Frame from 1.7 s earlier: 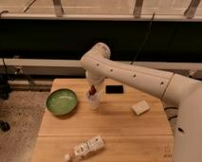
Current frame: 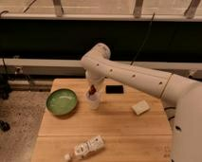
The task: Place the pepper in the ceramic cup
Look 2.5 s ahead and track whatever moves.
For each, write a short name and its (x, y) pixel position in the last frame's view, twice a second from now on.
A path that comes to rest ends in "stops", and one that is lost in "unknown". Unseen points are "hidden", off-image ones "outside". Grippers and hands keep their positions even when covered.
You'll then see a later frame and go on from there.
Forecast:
red pepper: (92, 90) (92, 90) (92, 90) (92, 91) (92, 92) (92, 95)

